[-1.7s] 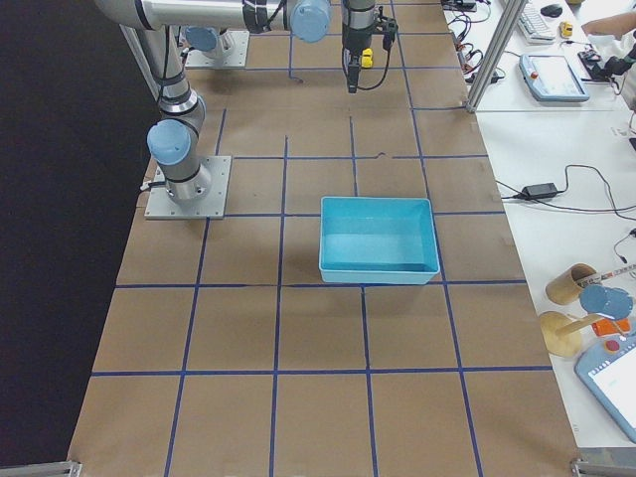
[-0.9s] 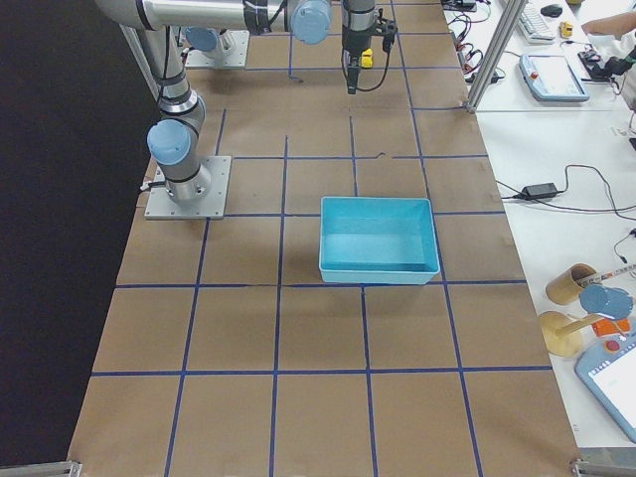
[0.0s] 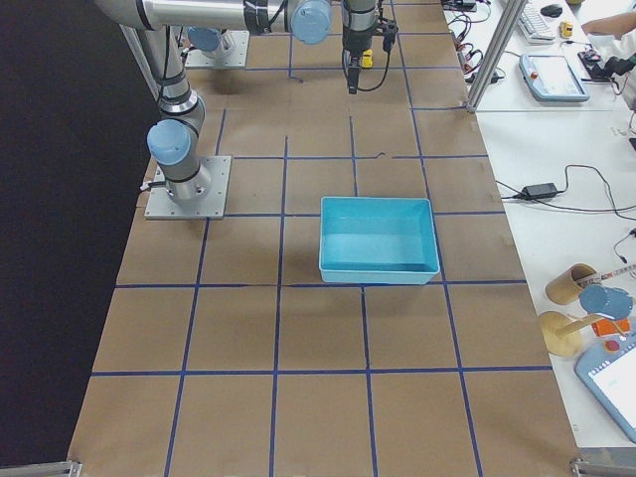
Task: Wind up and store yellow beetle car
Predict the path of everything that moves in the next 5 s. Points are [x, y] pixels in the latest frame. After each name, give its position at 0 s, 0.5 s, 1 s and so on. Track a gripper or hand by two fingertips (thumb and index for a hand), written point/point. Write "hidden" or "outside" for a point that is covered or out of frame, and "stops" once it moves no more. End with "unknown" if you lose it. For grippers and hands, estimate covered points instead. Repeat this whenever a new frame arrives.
robot's left gripper: [377, 9]/[355, 12] [382, 28]/[361, 27] [383, 43]/[362, 40] [380, 53]/[360, 50] [378, 55]/[360, 53] [373, 56]/[365, 55] [375, 52]/[366, 51] [374, 57]/[365, 57] stops
robot's right gripper: [356, 73]/[352, 94] [356, 73]/[353, 94] [356, 73]/[353, 94] [356, 74]/[353, 95] [358, 76]/[355, 97] [358, 77]/[355, 97] [360, 77]/[357, 97] [360, 78]/[357, 98] [363, 78]/[361, 99] stops

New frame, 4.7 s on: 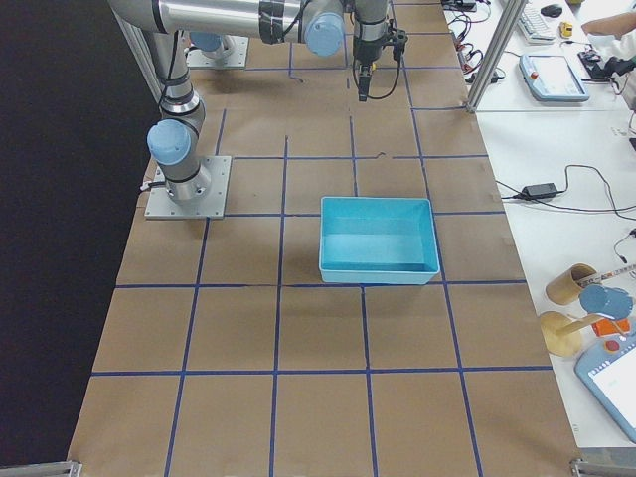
robot's left gripper: [373, 59]/[365, 58] [374, 58]/[366, 58] [375, 57]/[366, 57] [375, 55]/[366, 55] [375, 54]/[367, 54] [376, 52]/[367, 52] [376, 51]/[367, 51] [376, 48]/[367, 48] stops

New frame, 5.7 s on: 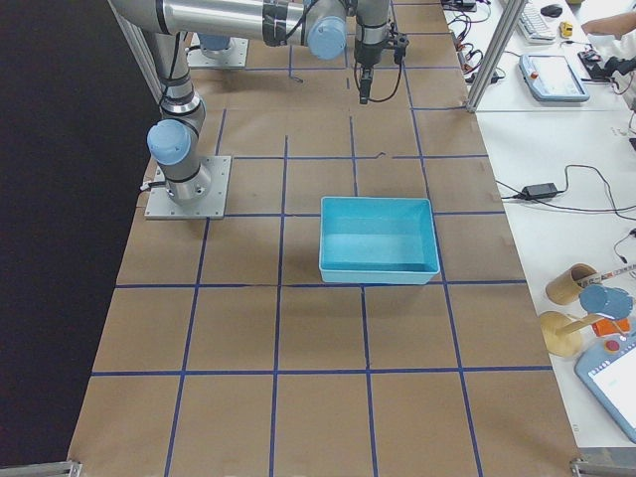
yellow beetle toy car: hidden hidden hidden hidden hidden hidden hidden hidden [380, 147] [383, 161] [388, 182]
robot's left gripper: [375, 42]/[367, 42] [374, 40]/[366, 40] [374, 38]/[366, 38] [374, 36]/[366, 36] [373, 34]/[365, 34] [373, 33]/[365, 33] [373, 33]/[365, 33] [379, 26]/[363, 26] [378, 14]/[359, 18] outside outside

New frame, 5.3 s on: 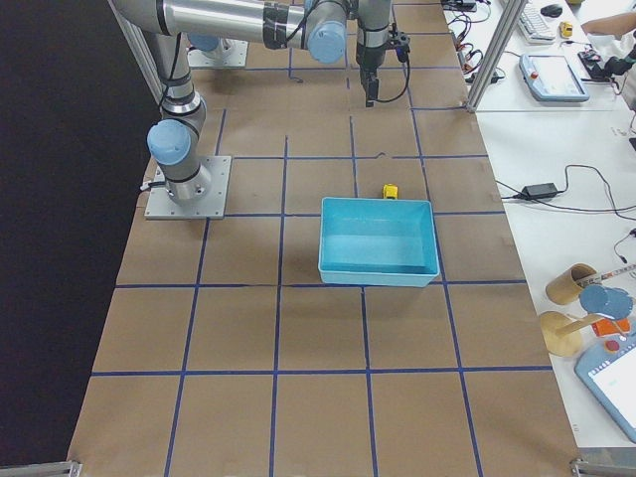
yellow beetle toy car: [391, 195] [391, 195] [391, 195] [391, 195] [391, 195] [391, 195] [391, 191] [394, 176] [396, 161] [387, 181] [377, 203]
human hand: outside outside outside [591, 18]/[584, 17] [589, 22]/[583, 21] [587, 29]/[582, 29] [593, 48]/[588, 46] stops
robot's right gripper: [364, 87]/[370, 108] [360, 98]/[380, 114] [366, 137]/[391, 148] [373, 179]/[400, 188] [378, 188]/[405, 195] [383, 194]/[410, 198] [383, 191]/[408, 194] [389, 194]/[402, 196] [391, 163]/[405, 165] [390, 156]/[405, 159] [373, 199]/[389, 202]

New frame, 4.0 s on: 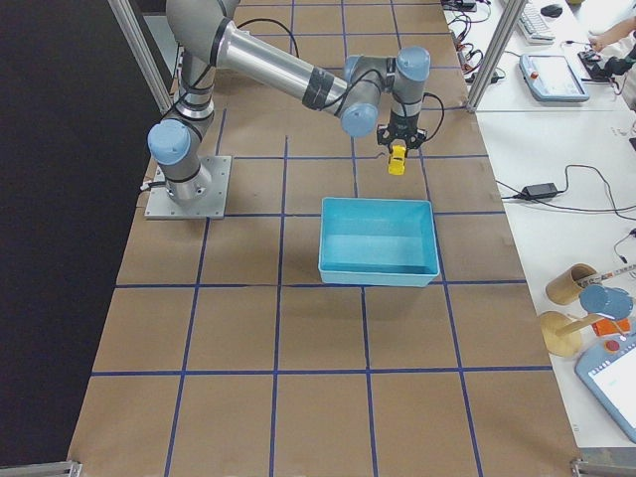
yellow beetle toy car: [396, 160] [386, 182] [376, 204] [366, 223] [364, 231] [364, 241] [364, 249] [365, 254] stops
robot's right gripper: [391, 161]/[405, 162] [390, 158]/[405, 161] [373, 201]/[388, 204] [364, 215]/[378, 221] [369, 217]/[375, 230] [371, 237]/[370, 250] [371, 242]/[370, 255] [376, 224]/[374, 251] [382, 183]/[381, 209] [373, 104]/[373, 128] [354, 64]/[358, 85]

